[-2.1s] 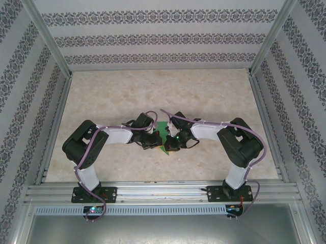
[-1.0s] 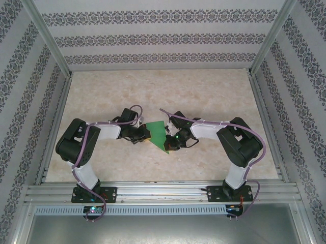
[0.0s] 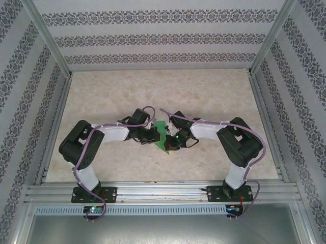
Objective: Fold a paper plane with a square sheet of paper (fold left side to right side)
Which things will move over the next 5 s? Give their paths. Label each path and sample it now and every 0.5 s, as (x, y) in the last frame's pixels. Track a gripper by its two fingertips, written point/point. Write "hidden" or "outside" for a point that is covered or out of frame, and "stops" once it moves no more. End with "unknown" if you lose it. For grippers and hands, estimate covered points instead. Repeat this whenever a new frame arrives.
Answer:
robot's left gripper: (160, 140)/(160, 140) (159, 141)/(159, 141) (159, 141)/(159, 141) (159, 141)/(159, 141) (159, 141)/(159, 141) (159, 141)/(159, 141) (159, 142)/(159, 142) (159, 138)/(161, 137) (140, 123)/(144, 122) (139, 130)/(143, 128) (145, 132)/(149, 129)
robot's right gripper: (167, 150)/(167, 150) (167, 150)/(167, 150) (166, 148)/(166, 148) (161, 146)/(161, 146) (161, 148)/(161, 148) (164, 150)/(164, 150) (172, 154)/(172, 154) (178, 147)/(182, 147) (168, 137)/(175, 137) (166, 137)/(167, 137) (167, 135)/(167, 135)

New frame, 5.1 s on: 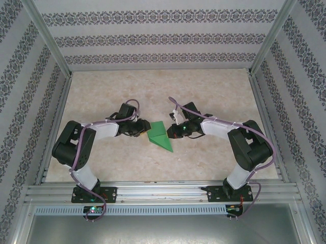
robot's left gripper: (146, 131)/(150, 129) (149, 130)/(151, 128) (151, 127)/(151, 127) (152, 124)/(152, 124) (153, 123)/(153, 123) (153, 122)/(153, 122) (151, 122)/(153, 120) (129, 118)/(132, 115) (131, 127)/(134, 124) (145, 132)/(149, 130) (153, 133)/(157, 130)
robot's right gripper: (167, 136)/(167, 136) (168, 137)/(169, 137) (171, 136)/(178, 133) (162, 150)/(170, 143) (161, 147)/(168, 140) (161, 145)/(167, 140) (165, 141)/(165, 141) (165, 142)/(165, 142) (164, 143)/(164, 143) (161, 141)/(161, 141) (161, 142)/(161, 142)

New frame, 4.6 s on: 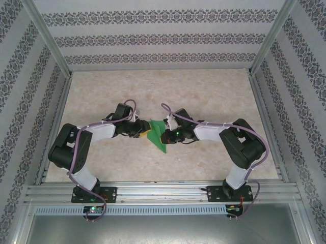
robot's left gripper: (147, 132)/(151, 129) (153, 132)/(157, 130) (154, 131)/(158, 128) stops
robot's right gripper: (161, 141)/(161, 141) (161, 142)/(161, 142) (161, 141)/(161, 141) (161, 140)/(162, 140) (162, 133)/(167, 134) (160, 135)/(163, 135) (162, 135)/(162, 135) (164, 135)/(164, 135) stops

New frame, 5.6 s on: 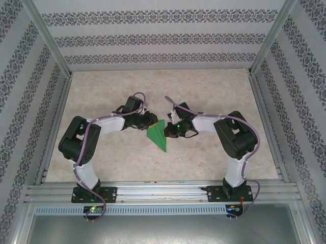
robot's left gripper: (156, 124)/(158, 122) (163, 126)/(163, 126) (161, 128)/(161, 128) stops
robot's right gripper: (165, 136)/(165, 136) (165, 136)/(165, 136) (165, 136)/(165, 136) (165, 136)/(165, 136) (164, 136)/(165, 136) (168, 127)/(170, 127) (163, 141)/(163, 141) (161, 145)/(161, 145) (162, 148)/(162, 148) stops

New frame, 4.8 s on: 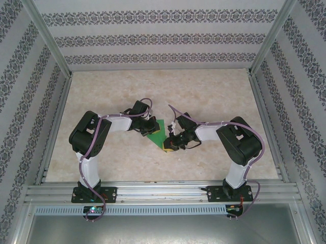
robot's left gripper: (159, 131)/(159, 130) (159, 130)/(159, 130) (159, 130)/(159, 130) (159, 130)/(159, 130) (159, 130)/(159, 130) (159, 130)/(159, 130) (159, 130)/(159, 130) (154, 125)/(154, 124) (148, 110)/(148, 110) (152, 113)/(152, 113) (158, 126)/(158, 126)
robot's right gripper: (163, 149)/(163, 149) (163, 150)/(163, 150) (164, 151)/(164, 151) (165, 150)/(165, 150) (161, 141)/(161, 141) (164, 144)/(164, 144) stops

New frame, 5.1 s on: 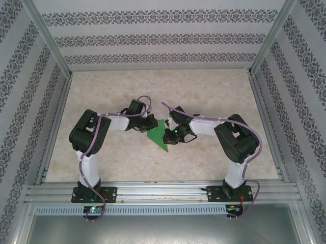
robot's right gripper: (165, 144)/(165, 144) (164, 138)/(164, 138) (158, 131)/(158, 131) (157, 133)/(157, 133) (159, 136)/(159, 136) (161, 141)/(161, 141) (163, 144)/(163, 144) (162, 144)/(162, 144) (162, 146)/(162, 146) (164, 151)/(164, 151) (166, 154)/(166, 154)

